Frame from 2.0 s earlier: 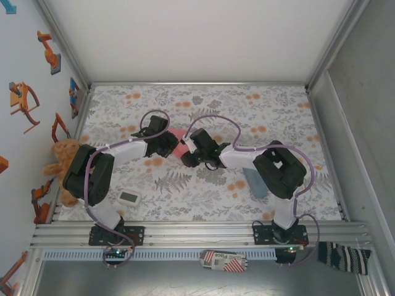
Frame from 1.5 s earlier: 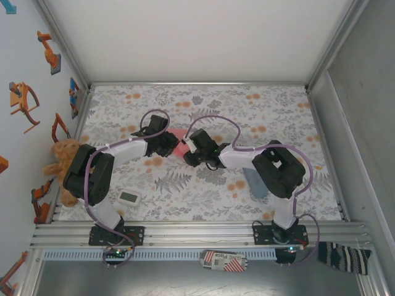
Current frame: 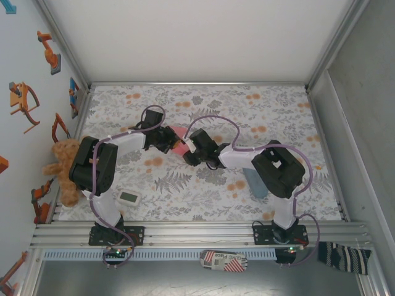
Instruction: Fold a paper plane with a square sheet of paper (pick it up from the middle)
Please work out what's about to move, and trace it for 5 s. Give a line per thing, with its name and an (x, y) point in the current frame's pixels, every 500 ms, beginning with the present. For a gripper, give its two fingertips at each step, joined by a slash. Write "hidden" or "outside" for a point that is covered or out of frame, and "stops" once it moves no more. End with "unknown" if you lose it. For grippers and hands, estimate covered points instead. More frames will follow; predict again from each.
pink folded paper: (180, 141) (180, 141) (179, 142) (177, 148) (181, 147) (185, 147) stops
robot's left gripper: (179, 142)/(180, 141) (179, 143)/(180, 141) (166, 140)/(170, 134) (158, 152)/(161, 147) (171, 153)/(174, 150) (182, 153)/(185, 149) (183, 154)/(188, 149) (185, 151)/(190, 147) (184, 154)/(190, 149) stops
robot's right gripper: (186, 156)/(191, 152) (186, 156)/(191, 153) (187, 156)/(189, 155) (187, 160)/(187, 160) (190, 159)/(190, 159) (195, 159)/(195, 159) stops

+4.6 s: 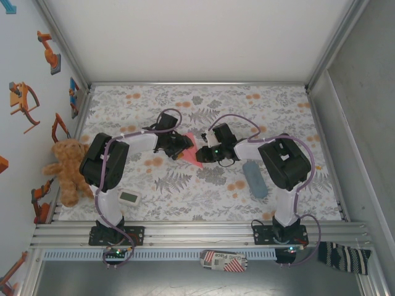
robot's left gripper: (183, 155)/(191, 149) (183, 155)/(192, 148) (180, 150)/(191, 142) (186, 143)/(190, 140) (191, 144)/(193, 142) (190, 145)/(192, 144) stops

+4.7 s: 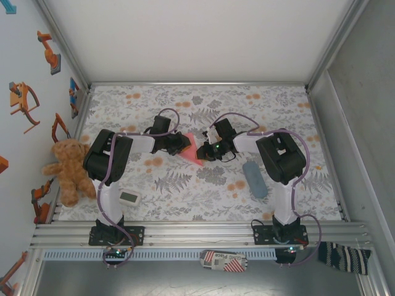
robot's right gripper: (195, 158)/(197, 159) (197, 161)/(199, 162) (198, 163)/(199, 163) (199, 165)/(200, 165) (199, 165)/(200, 165) (199, 165)/(200, 165) (199, 165)/(200, 165) (199, 165)/(200, 165) (199, 165)/(200, 165) (202, 161)/(206, 163) (198, 159)/(199, 160)

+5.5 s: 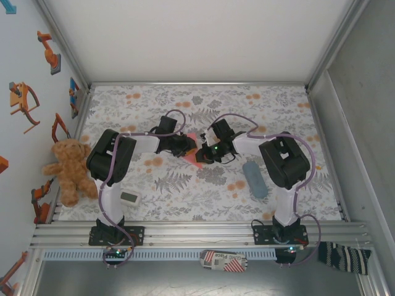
robot's left gripper: (195, 151)/(197, 149) (195, 151)/(197, 149) (194, 151)/(197, 149) (194, 151)/(197, 149) (194, 151)/(196, 149) (194, 151)/(197, 149) (194, 151)/(197, 149) (193, 147)/(195, 145) (195, 155)/(196, 155) (195, 156)/(196, 155) (185, 144)/(186, 143)
robot's right gripper: (194, 162)/(195, 162) (196, 163)/(196, 163) (196, 164)/(197, 164) (198, 165)/(198, 165) (201, 170)/(201, 170) (202, 167)/(202, 167) (197, 164)/(197, 164) stops

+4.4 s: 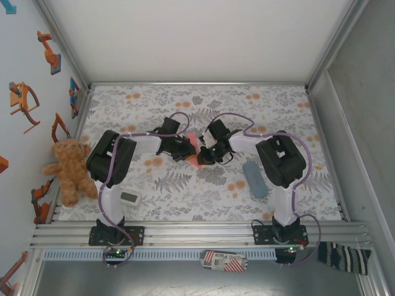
pink folded paper: (188, 148) (188, 148) (188, 148) (188, 148) (188, 149) (188, 149) (187, 147) (186, 128) (185, 107) (185, 102) (188, 98)
robot's left gripper: (195, 156)/(196, 155) (188, 147)/(189, 146) (181, 140)/(182, 139) (171, 130)/(174, 128) (158, 124)/(165, 118) (160, 143)/(169, 135) (163, 142)/(172, 133) (159, 128)/(170, 118) (179, 114)/(185, 108) (189, 108)/(191, 104) (190, 106)/(191, 104)
robot's right gripper: (198, 165)/(198, 165) (198, 165)/(198, 165) (198, 165)/(198, 165) (198, 165)/(198, 165) (195, 144)/(197, 144) (196, 146)/(200, 147) (194, 145)/(194, 145) (193, 122)/(193, 122) (192, 103)/(192, 103) (196, 96)/(196, 97) (196, 94)/(196, 94)

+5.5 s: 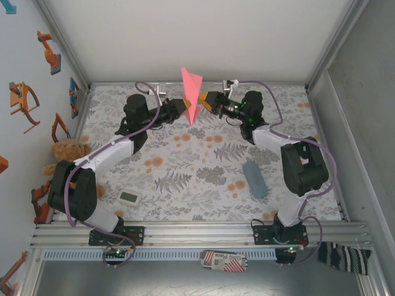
pink folded paper: (191, 95) (176, 104) (162, 116) (164, 126) (174, 132) (178, 135) (178, 133) (183, 135) (183, 136) (193, 141) (197, 143)
robot's left gripper: (190, 105)/(191, 105) (178, 113)/(179, 113) (167, 126)/(168, 126) (173, 135)/(173, 136) (177, 140)/(178, 142) (184, 143)/(191, 146) (188, 147)/(204, 148) (171, 141)/(187, 138) (172, 142)/(187, 140) (183, 149)/(193, 146) (188, 153)/(194, 151)
robot's right gripper: (200, 96)/(200, 98) (213, 101)/(216, 105) (243, 107)/(250, 109) (250, 112)/(258, 115) (247, 114)/(255, 116) (245, 116)/(252, 118) (238, 115)/(253, 119) (231, 116)/(250, 119) (228, 120)/(245, 124) (220, 128)/(229, 134) (209, 146)/(213, 150)

